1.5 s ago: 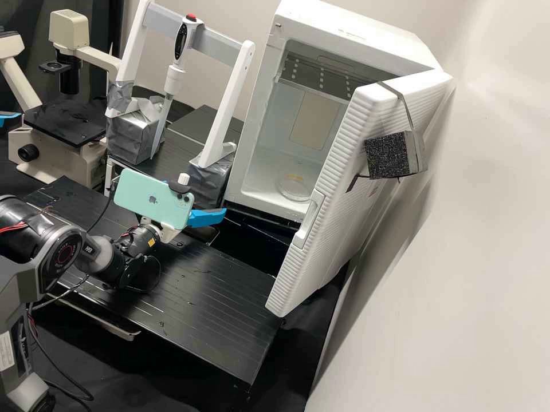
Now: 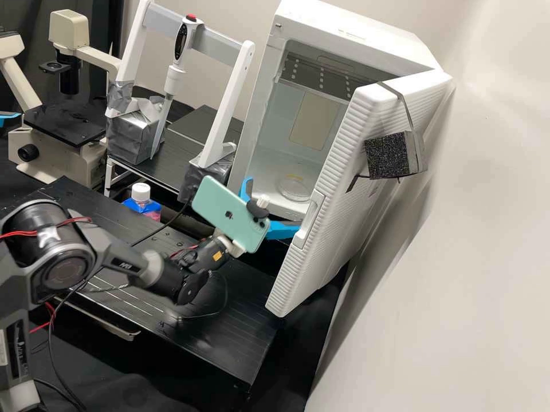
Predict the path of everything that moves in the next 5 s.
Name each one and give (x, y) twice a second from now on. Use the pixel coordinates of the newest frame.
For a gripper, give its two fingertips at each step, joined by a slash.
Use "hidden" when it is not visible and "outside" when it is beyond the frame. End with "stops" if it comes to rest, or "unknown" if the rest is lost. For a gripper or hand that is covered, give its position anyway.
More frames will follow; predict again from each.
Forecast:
clear petri dish: (294, 187) (294, 187) (294, 187) (294, 187) (294, 187) (294, 187) (294, 187) (292, 189) (289, 194) (286, 199) (265, 202)
robot's right gripper: (305, 224)/(256, 183) (322, 205)/(275, 170) (326, 206)/(281, 173) (324, 203)/(279, 172) (318, 198)/(286, 177) (312, 197)/(280, 176) (311, 198)/(279, 177) (316, 198)/(284, 177) (331, 194)/(298, 172) (321, 200)/(288, 178) (306, 219)/(271, 194)

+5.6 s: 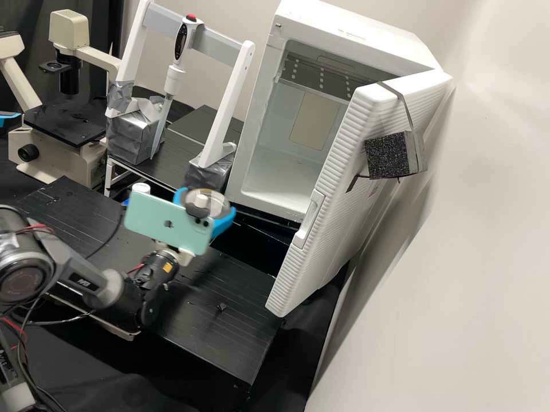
clear petri dish: (206, 204) (134, 171) (100, 150) (90, 136) (86, 123) hidden hidden hidden hidden hidden hidden
robot's right gripper: (233, 212)/(191, 193) (156, 167)/(105, 160) (131, 140)/(79, 135) (122, 138)/(70, 135) (118, 122)/(66, 120) (100, 108)/(48, 107) (88, 110)/(40, 109) (94, 113)/(49, 108) (95, 113)/(52, 108) (95, 111)/(52, 106) (94, 105)/(51, 99)

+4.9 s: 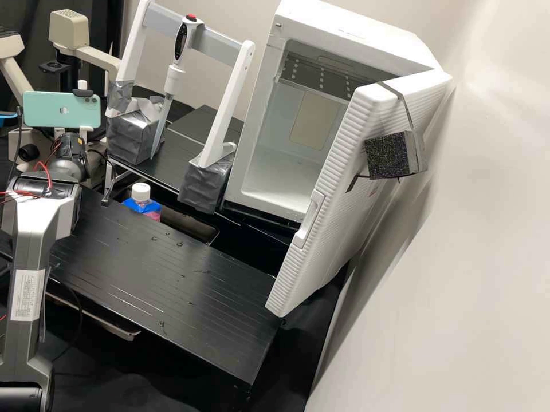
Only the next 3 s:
robot's right gripper: (94, 106)/(50, 101) (93, 109)/(50, 106) (89, 107)/(47, 106) (94, 105)/(39, 107) (97, 107)/(37, 109) (90, 112)/(28, 114) (101, 99)/(32, 101)

